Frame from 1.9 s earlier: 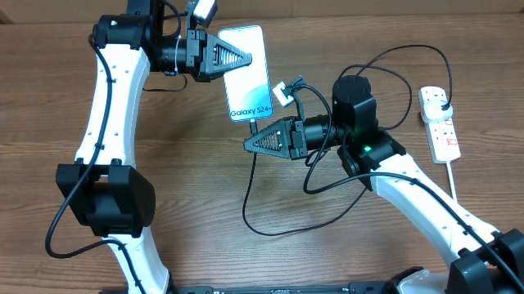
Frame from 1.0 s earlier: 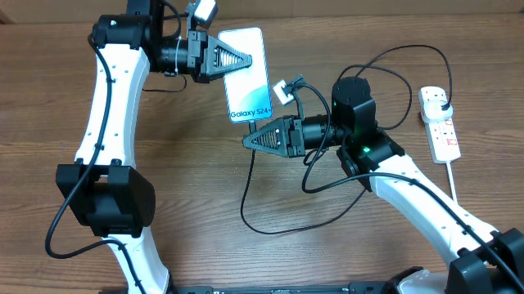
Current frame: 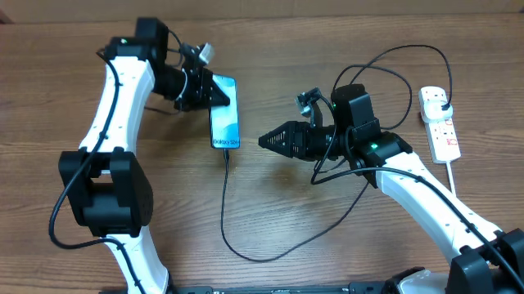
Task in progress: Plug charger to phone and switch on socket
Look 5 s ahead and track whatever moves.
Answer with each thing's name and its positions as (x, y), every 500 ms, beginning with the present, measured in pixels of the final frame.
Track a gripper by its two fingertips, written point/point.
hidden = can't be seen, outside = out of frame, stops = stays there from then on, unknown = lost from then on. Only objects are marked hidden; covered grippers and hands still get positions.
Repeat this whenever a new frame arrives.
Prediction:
blue-screen smartphone: (224, 111) (224, 120) (224, 128) (224, 136) (224, 141) (225, 144) stops
robot's left gripper: (227, 101)/(227, 101) (227, 116)/(227, 116) (227, 125)/(228, 125) (224, 128)/(225, 127) (222, 135)/(224, 134) (210, 139)/(223, 134) (209, 140)/(223, 134) (192, 107)/(212, 99) (168, 66)/(194, 60) (154, 76)/(198, 69) (153, 76)/(197, 68)
robot's right gripper: (262, 142)/(275, 145) (268, 149)/(284, 152) (269, 149)/(285, 152) (269, 150)/(285, 152) (269, 150)/(285, 153) (269, 150)/(285, 153) (269, 150)/(285, 153) (274, 158)/(292, 160) (290, 145)/(313, 147) (358, 126)/(358, 126) (429, 115)/(429, 115)

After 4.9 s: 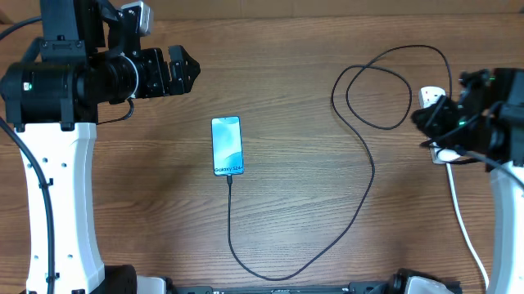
robot's right gripper: (418, 117)/(418, 117) (474, 107)/(474, 107) (474, 116)/(474, 116) (468, 122)/(468, 122) (462, 116)/(462, 116) (459, 117)/(459, 117) (455, 119)/(455, 119) (454, 120)/(454, 120) (452, 120)/(452, 120) stops

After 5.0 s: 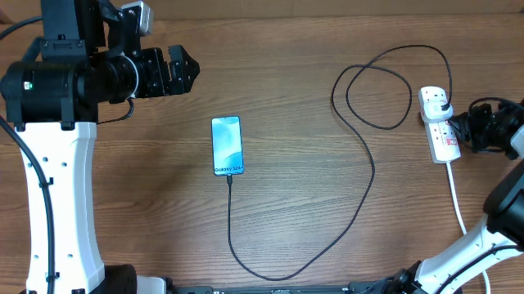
robot's right gripper: (450, 121)/(450, 121) (448, 121)/(448, 121) (448, 121)/(448, 121) (448, 121)/(448, 121) (438, 124)/(438, 124) (467, 131)/(467, 131) (494, 86)/(494, 86) (413, 80)/(413, 80) (363, 113)/(372, 113) (343, 126)/(391, 125) (341, 122)/(389, 121)

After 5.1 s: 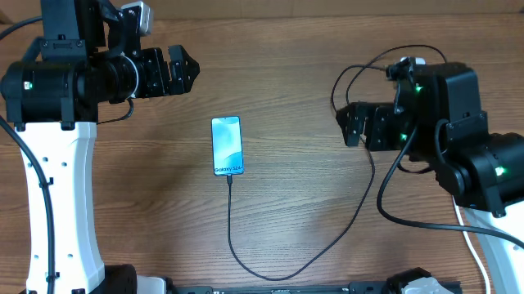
robot's left gripper: (153, 76)/(196, 69) (153, 76)/(196, 69) (153, 76)/(196, 69) (153, 76)/(196, 69) (153, 76)/(196, 69) (153, 76)/(196, 69) (153, 76)/(196, 69) (152, 76)/(196, 69) (139, 79)/(187, 73) (116, 142)/(168, 135) (115, 152)/(164, 147)
robot's right gripper: (341, 115)/(389, 114) (364, 85)/(413, 81) (360, 137)/(405, 125) (357, 166)/(399, 155) (354, 172)/(394, 161) stops

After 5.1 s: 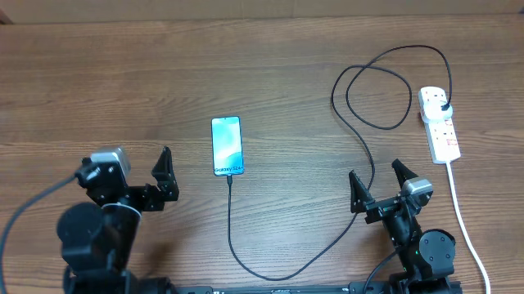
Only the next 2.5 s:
robot's left gripper: (118, 153)/(166, 149) (128, 158)/(176, 159) (127, 166)/(175, 169) (131, 170)/(177, 174) stops

